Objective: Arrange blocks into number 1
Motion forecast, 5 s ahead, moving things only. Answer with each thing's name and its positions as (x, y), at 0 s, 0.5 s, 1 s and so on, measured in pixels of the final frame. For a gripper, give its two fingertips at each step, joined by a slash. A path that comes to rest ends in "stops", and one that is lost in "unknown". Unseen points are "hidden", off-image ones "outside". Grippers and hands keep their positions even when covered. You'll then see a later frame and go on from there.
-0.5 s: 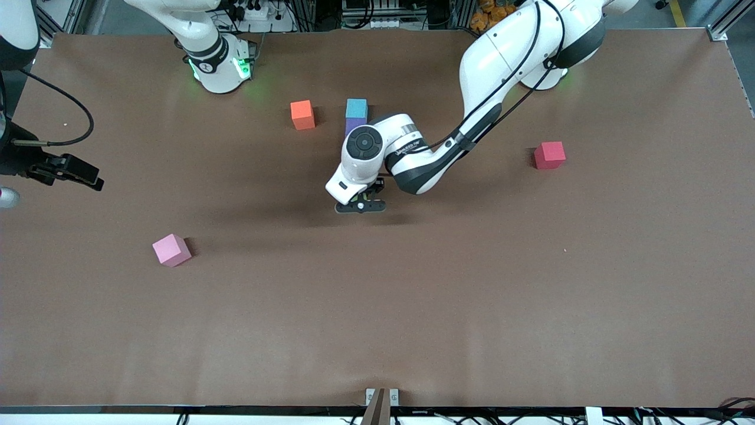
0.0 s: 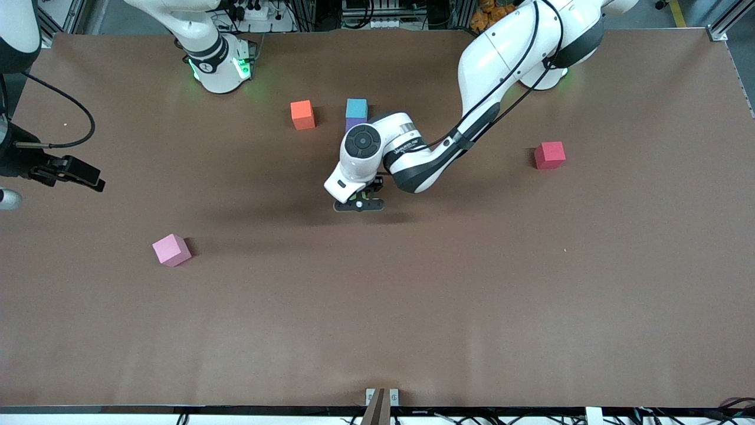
robot's left gripper: (343, 192)/(363, 192) (337, 189)/(367, 188) (340, 189)/(370, 187) (363, 207)/(396, 200) (446, 258)/(479, 240) (517, 256)/(554, 238) (533, 217)/(574, 206) (589, 194)/(634, 188) (620, 165)/(671, 165) (635, 149)/(688, 151) (634, 149)/(687, 151)
robot's right gripper: (57, 183)/(102, 187) (58, 185)/(102, 189) (58, 186)/(103, 190) (52, 186)/(97, 191) (51, 186)/(96, 191) (42, 186)/(89, 191) (40, 186)/(86, 191) (43, 187)/(88, 190) stops

